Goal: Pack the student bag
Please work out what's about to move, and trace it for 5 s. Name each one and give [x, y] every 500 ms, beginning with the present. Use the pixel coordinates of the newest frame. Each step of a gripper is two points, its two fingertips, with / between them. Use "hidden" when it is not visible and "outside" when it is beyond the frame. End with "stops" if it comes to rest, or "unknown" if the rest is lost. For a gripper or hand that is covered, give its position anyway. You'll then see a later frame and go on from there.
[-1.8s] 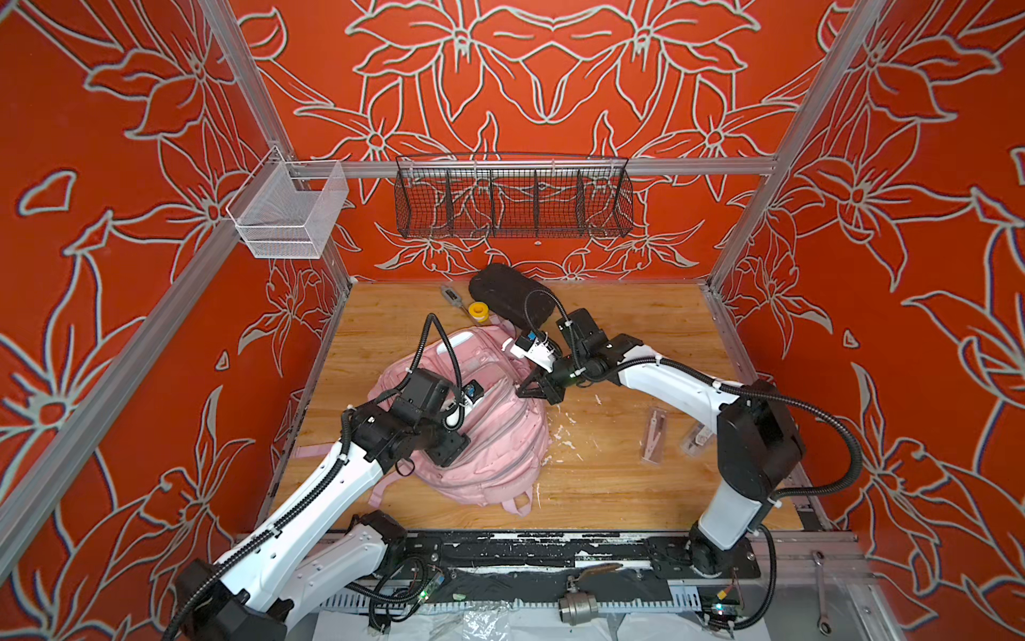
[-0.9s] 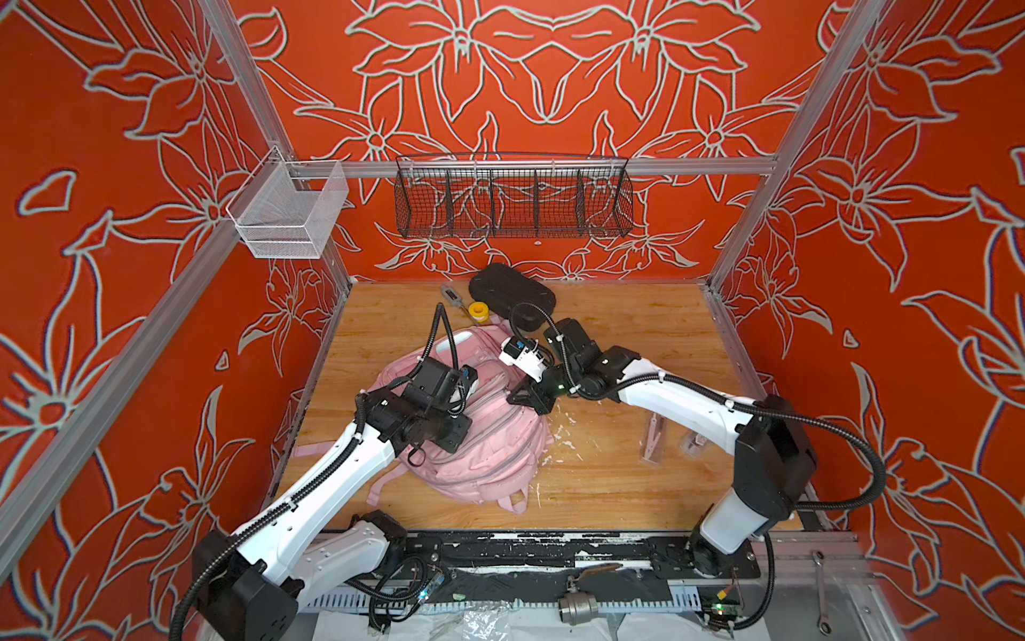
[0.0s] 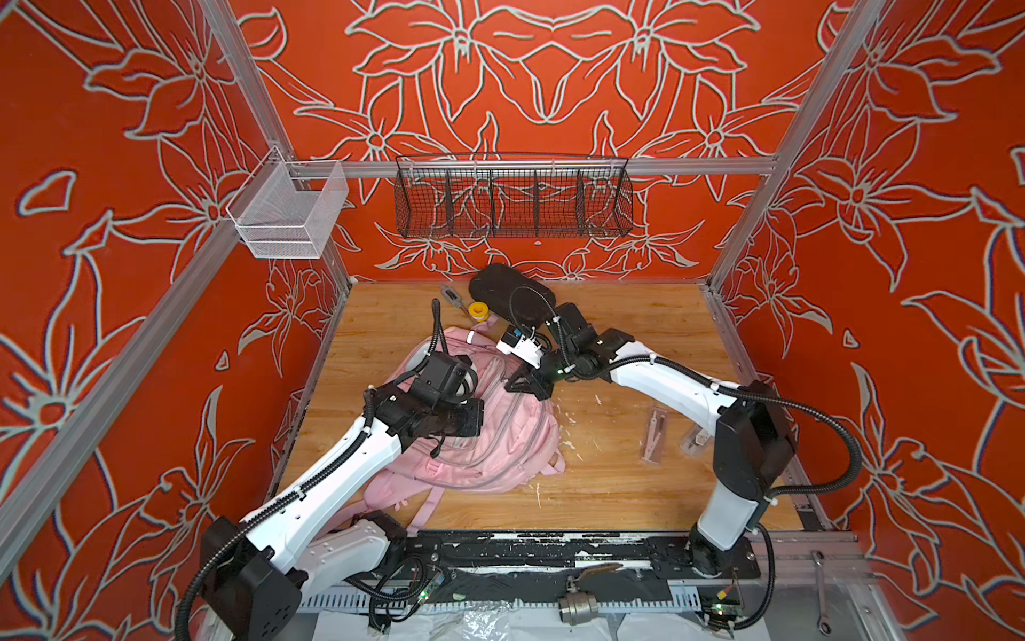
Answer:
robot's left gripper: [482, 420]/[483, 420] [487, 416]/[488, 416] [461, 372]/[480, 369] [490, 362]/[509, 356] [501, 375]/[522, 373] [510, 376]/[510, 376] [511, 365]/[512, 364] [507, 346]/[508, 345] [505, 339]/[505, 339] [502, 334]/[502, 334] [501, 331]/[502, 331]
robot's right gripper: [507, 388]/[507, 387] [507, 397]/[507, 396] [513, 402]/[513, 401] [513, 402]/[513, 401] [515, 401]/[515, 400] [519, 403]/[519, 402] [531, 391]/[531, 390] [534, 407]/[534, 405] [527, 426]/[527, 425] [521, 428]/[521, 427] [504, 429]/[505, 428]

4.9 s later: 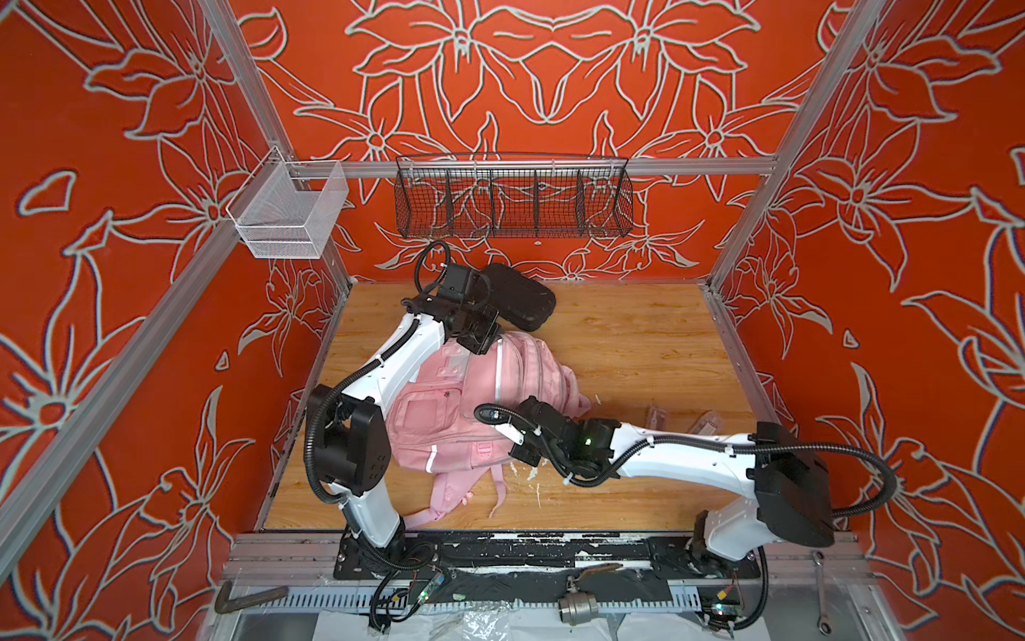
slim clear pencil box: [653, 436] [653, 436] [653, 436] [653, 436] [653, 436] [653, 436] [653, 436] [653, 434] [649, 426] [641, 395] [623, 388]
robot's left gripper: [501, 332]/[501, 331] [501, 328]/[501, 327] [503, 327]/[504, 326] [505, 325]/[506, 325] [506, 342]/[506, 341] [516, 360]/[533, 350] [517, 368]/[551, 370] [501, 383]/[536, 390] [501, 394]/[531, 402] [513, 405]/[524, 409] [507, 390]/[508, 390]
robot's right gripper: [506, 429]/[507, 428] [496, 426]/[497, 425] [500, 426]/[501, 425] [493, 426]/[496, 419] [526, 406]/[538, 387] [593, 384]/[614, 380] [631, 426]/[661, 434] [636, 433]/[665, 443] [639, 431]/[656, 436] [635, 397]/[652, 402] [608, 382]/[622, 387]

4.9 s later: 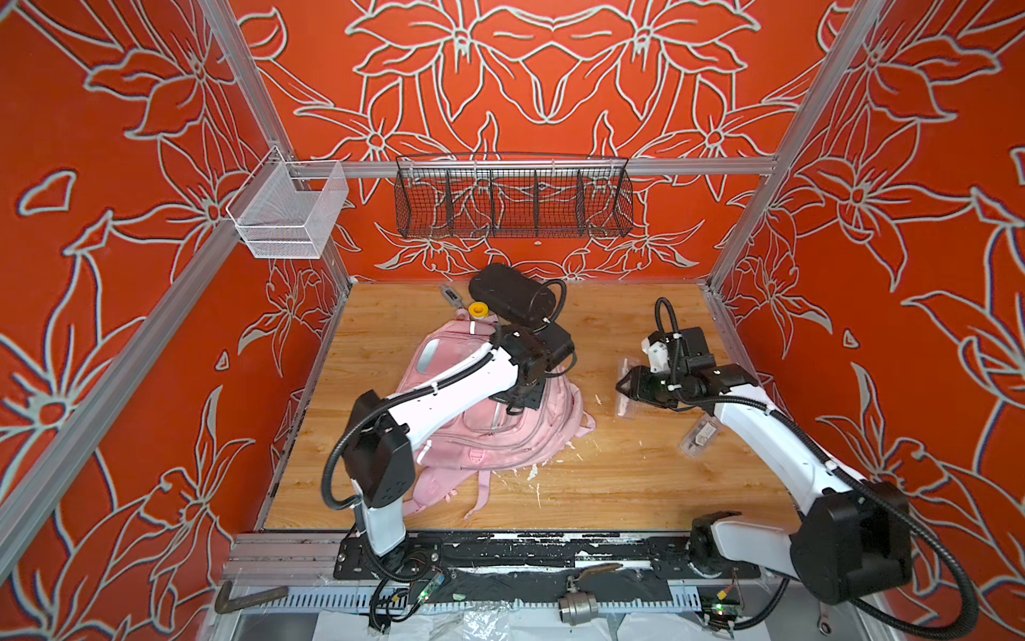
clear stationery packet: [700, 434] [700, 434] [700, 434] [700, 434] [700, 434] [700, 434] [700, 434] [700, 434] [700, 434] [677, 405] [653, 377]
robot's left gripper: [513, 397]/[513, 397] [497, 390]/[498, 391] [498, 388]/[499, 388] [503, 381]/[504, 381] stops
robot's right gripper: [617, 387]/[632, 392] [570, 368]/[583, 370] [527, 377]/[539, 381] [496, 382]/[511, 391] [504, 369]/[535, 381] [605, 370]/[642, 383] [660, 408]/[697, 429] [677, 417]/[709, 442] [682, 426]/[706, 447] [685, 425]/[700, 438] [643, 378]/[657, 387]

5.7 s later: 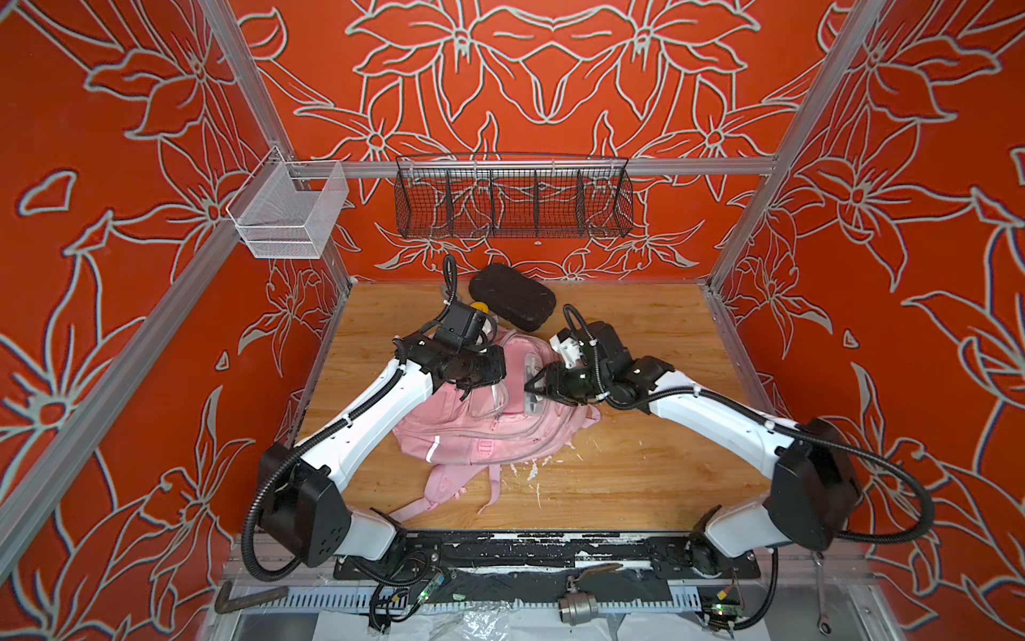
pink backpack: [490, 397] [490, 397] [490, 397] [491, 397] [493, 396] [493, 396] [499, 399] [506, 402] [512, 405] stops
robot's left gripper: [504, 372]/[504, 372] [505, 372]/[505, 372] [504, 372]/[507, 372] [495, 359]/[513, 369] [485, 404]/[489, 427] [486, 405]/[487, 428] [497, 408]/[497, 409] [524, 403]/[524, 403] [532, 405]/[533, 405] [535, 400]/[536, 400] [540, 398]/[540, 398]
robot's right gripper: [527, 388]/[539, 393] [505, 373]/[517, 379] [513, 371]/[540, 380] [565, 371]/[600, 374] [578, 375]/[607, 374] [572, 375]/[599, 371] [568, 378]/[590, 371] [551, 418]/[564, 402] [544, 415]/[556, 400] [540, 402]/[554, 389] [554, 395]/[559, 391]

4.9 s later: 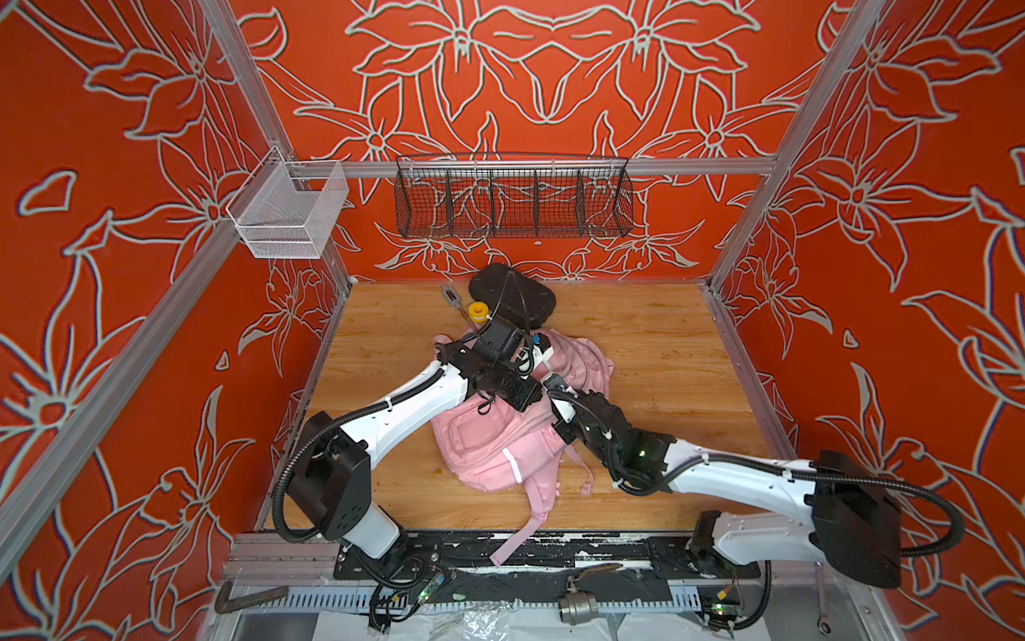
pink backpack: [514, 409] [516, 410] [517, 411] [520, 412] [524, 412] [523, 412] [523, 413] [522, 413] [522, 415] [521, 418] [544, 414]
robot's left gripper: [540, 397]/[541, 398] [540, 401]/[541, 401] [540, 402]/[540, 403] [545, 400]/[546, 401] [560, 396]/[560, 396] [562, 393]/[562, 393] [562, 396]/[562, 396] [561, 396]/[562, 396] [561, 396]/[561, 396] [555, 400]/[555, 400] [576, 399]/[576, 399]
robot's right gripper: [551, 395]/[558, 388] [555, 395]/[558, 392] [555, 403]/[568, 389] [570, 402]/[582, 387] [571, 401]/[580, 389] [573, 392]/[576, 388] [578, 387]/[580, 385] [575, 388]/[579, 385] [578, 386]/[579, 385] [592, 378]/[593, 377] [622, 387]/[624, 387]

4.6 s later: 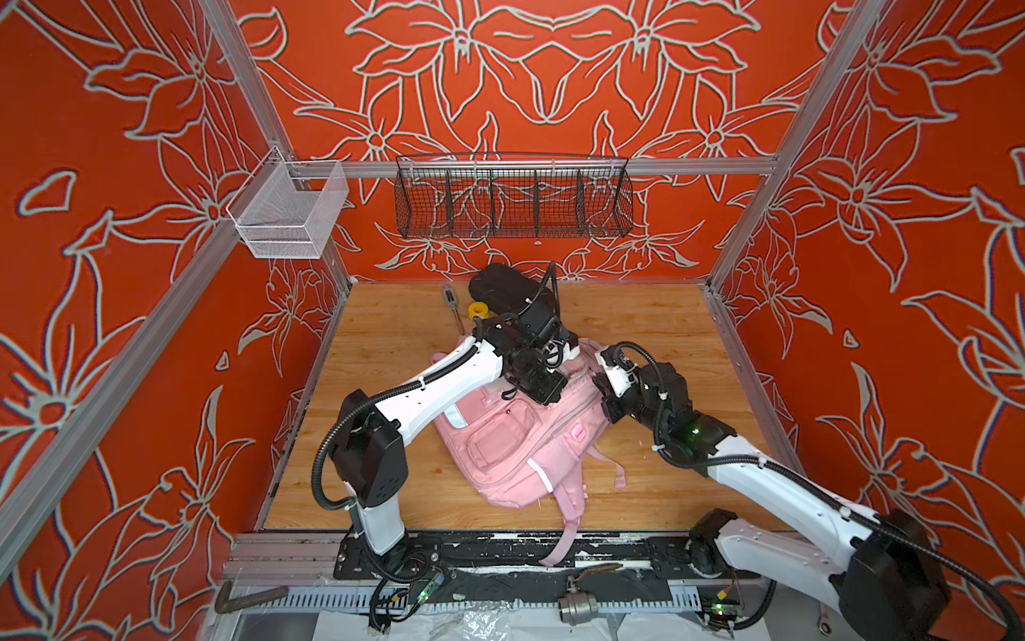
pink backpack: [520, 418] [549, 413] [541, 399] [541, 397] [541, 395] [541, 392] [541, 388] [549, 397] [537, 405] [531, 407] [528, 407]
robot's left gripper: [558, 399]/[559, 399] [573, 397]/[574, 398] [545, 393]/[558, 404] [563, 389]/[582, 375] [581, 408]/[590, 386] [585, 399]/[586, 397] [570, 399]/[572, 397] [566, 413]/[568, 411] [529, 415]/[531, 414] [502, 419]/[520, 404] [554, 393]/[574, 396]
robot's right gripper: [595, 378]/[597, 377] [622, 391]/[624, 390] [604, 398]/[606, 397] [602, 400]/[604, 399] [600, 402]/[601, 401] [604, 407]/[606, 406] [604, 399]/[606, 398] [618, 392]/[619, 392] [611, 391]/[612, 391] [596, 390]/[597, 389] [597, 392]/[598, 391]

